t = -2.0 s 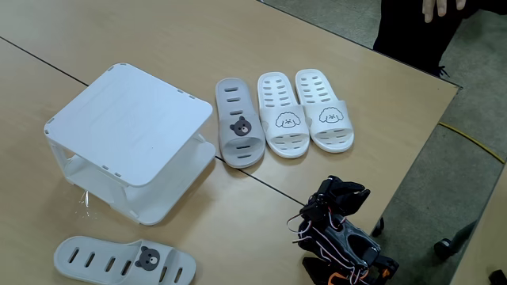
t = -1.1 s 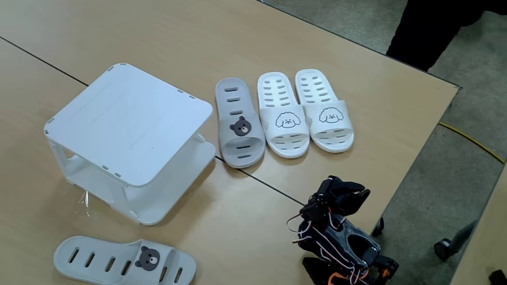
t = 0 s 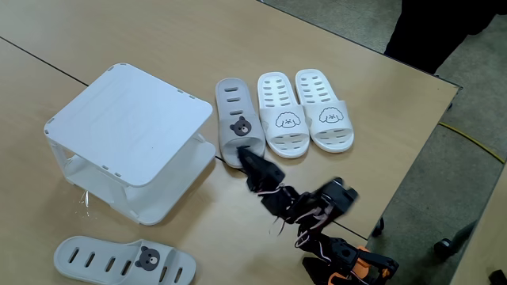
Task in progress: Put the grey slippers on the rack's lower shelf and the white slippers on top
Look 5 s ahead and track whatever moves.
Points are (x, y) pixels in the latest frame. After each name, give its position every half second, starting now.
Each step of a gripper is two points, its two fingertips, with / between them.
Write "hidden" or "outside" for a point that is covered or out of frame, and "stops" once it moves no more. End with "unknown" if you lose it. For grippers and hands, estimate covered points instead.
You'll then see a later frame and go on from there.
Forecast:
grey bear slipper: (124, 262) (124, 262) (124, 262) (124, 262) (124, 262) (125, 264) (143, 259) (193, 203) (167, 194) (138, 183) (127, 177)
gripper: (238, 147)/(238, 147) (206, 259)/(206, 259) (172, 274)/(174, 279) (166, 243)/(169, 254) (149, 260)/(154, 270) (127, 254)/(129, 260) (150, 247)/(150, 247) (210, 181)/(210, 181) (179, 175)/(179, 176) (142, 170)/(142, 170) (131, 158)/(131, 165)

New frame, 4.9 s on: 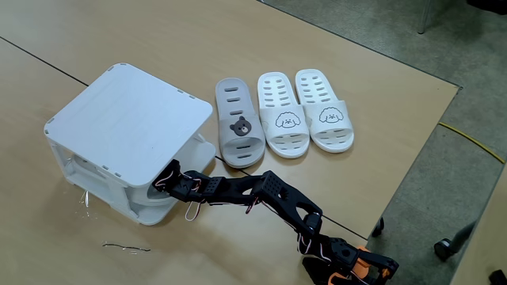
grey bear slipper: (239, 123) (239, 123) (239, 123) (239, 123) (239, 123) (239, 123) (239, 123) (237, 123) (236, 134) (235, 145) (235, 154)
gripper: (132, 157)/(132, 158) (148, 171)/(150, 184) (185, 169)/(185, 170) (216, 187)/(216, 187) (249, 140)/(248, 146) (241, 128)/(237, 136) (239, 112)/(236, 122) (243, 102)/(242, 103) (266, 112)/(266, 112) (263, 129)/(263, 129) (248, 144)/(247, 145)

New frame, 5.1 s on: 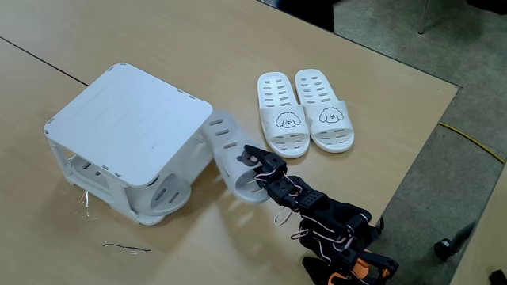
grey bear slipper: (235, 156) (216, 173) (203, 165) (174, 153) (161, 143) (164, 138) (168, 140) stops
gripper: (245, 145)/(245, 146) (228, 163)/(228, 163) (214, 156)/(214, 157) (182, 144)/(182, 144) (165, 135)/(165, 135) (171, 129)/(171, 138) (184, 135)/(185, 145) (225, 122)/(224, 125) (251, 151)/(251, 151) (296, 134)/(295, 137) (291, 121)/(287, 130)

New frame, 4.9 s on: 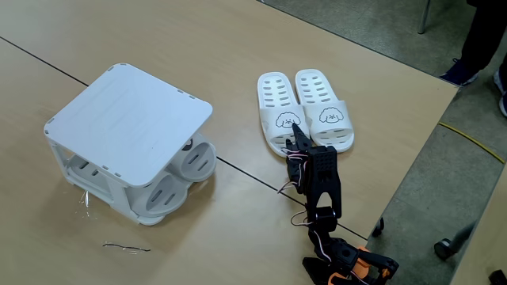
white puppy slipper: (283, 116) (283, 116) (280, 98) (278, 70) (228, 123) (170, 150) (123, 137) (110, 135) stops
gripper: (292, 122)/(288, 132) (288, 107)/(284, 117) (289, 89)/(289, 90) (296, 48)/(296, 48) (244, 96)/(244, 96) (184, 133)/(184, 133) (131, 112)/(131, 113) (122, 112)/(122, 115) (129, 113)/(130, 127) (148, 120)/(150, 134) (208, 95)/(208, 96)

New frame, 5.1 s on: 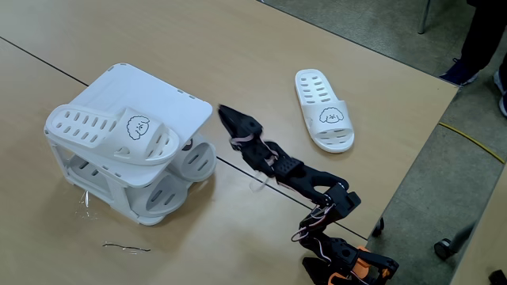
white puppy slipper: (325, 111) (325, 111) (325, 111) (325, 104) (325, 98) (327, 83) (319, 46) (244, 56) (196, 70) (155, 88) (149, 98)
gripper: (220, 106)/(220, 107) (273, 136)/(272, 137) (331, 136)/(331, 136) (333, 122)/(329, 131) (334, 103)/(329, 113) (337, 81)/(337, 81) (341, 31)/(340, 31) (269, 53)/(268, 54) (223, 60)/(222, 61) (182, 74)/(182, 75) (169, 87)/(169, 87)

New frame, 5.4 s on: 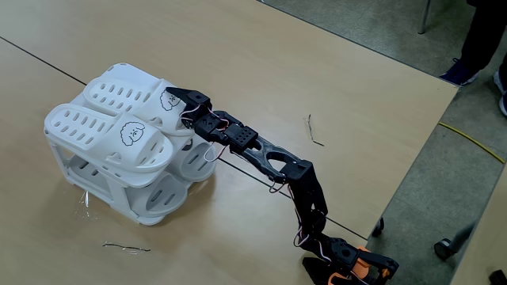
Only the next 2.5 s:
white puppy slipper: (144, 105) (152, 108) (155, 109) stops
gripper: (167, 91)/(167, 93) (172, 94)/(171, 106) (182, 90)/(181, 103) (206, 98)/(205, 110) (258, 88)/(257, 88) (320, 148)/(320, 148)

